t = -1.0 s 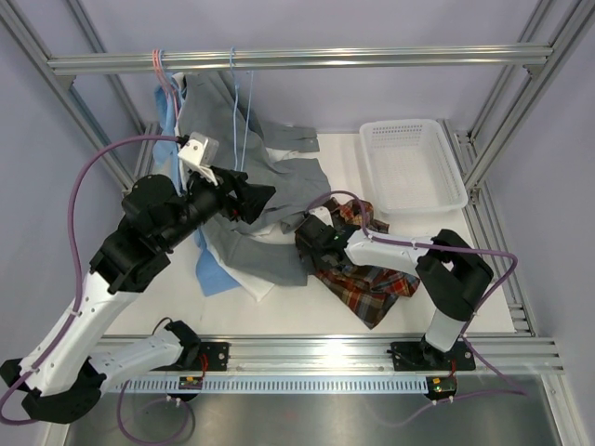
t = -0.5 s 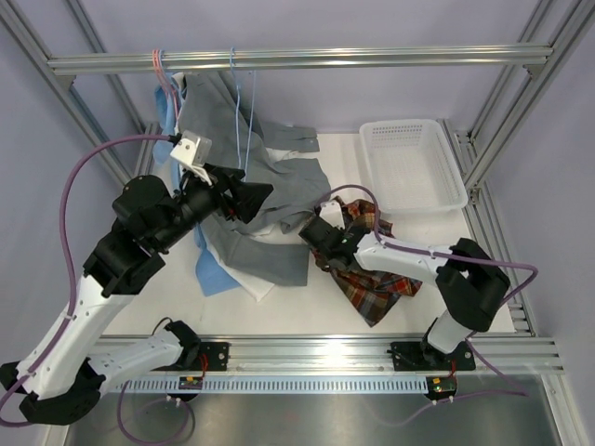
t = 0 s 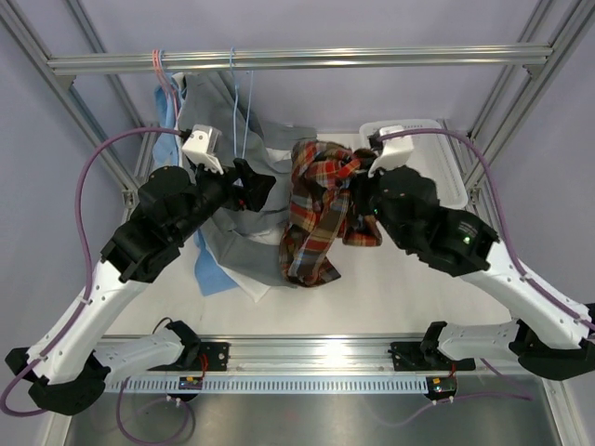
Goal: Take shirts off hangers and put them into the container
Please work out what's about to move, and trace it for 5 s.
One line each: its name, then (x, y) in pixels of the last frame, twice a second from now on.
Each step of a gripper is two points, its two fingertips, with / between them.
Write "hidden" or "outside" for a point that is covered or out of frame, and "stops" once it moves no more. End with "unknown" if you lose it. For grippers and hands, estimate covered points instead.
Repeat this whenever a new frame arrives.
red plaid shirt: (327, 210) (371, 173) (423, 121) (458, 99) (459, 78) (463, 72) (473, 74) (473, 82) (468, 97) (427, 145) (424, 156)
robot's right gripper: (352, 178)/(352, 178) (397, 120)/(397, 120) (472, 63)/(472, 63) (488, 10)/(488, 10) outside outside outside (496, 24)/(496, 24) (479, 73)/(479, 73) (450, 112)/(450, 112) (447, 126)/(447, 126)

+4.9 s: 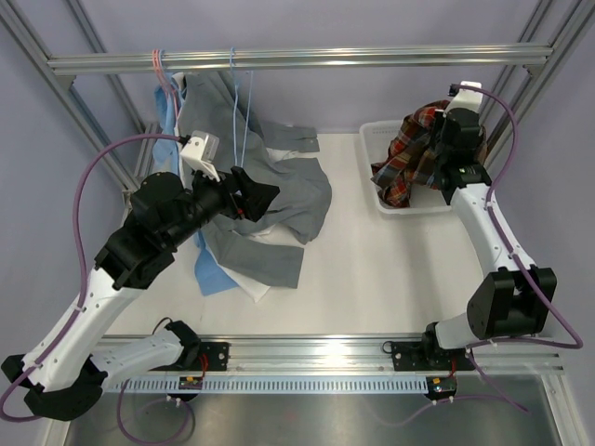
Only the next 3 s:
red plaid shirt: (426, 154) (414, 167) (411, 172) stops
robot's right gripper: (445, 126)/(445, 126) (423, 141)/(423, 141) (411, 156)/(411, 156) (404, 174)/(419, 178) (410, 135)/(441, 144) (394, 148)/(428, 153) (400, 173)/(434, 178)

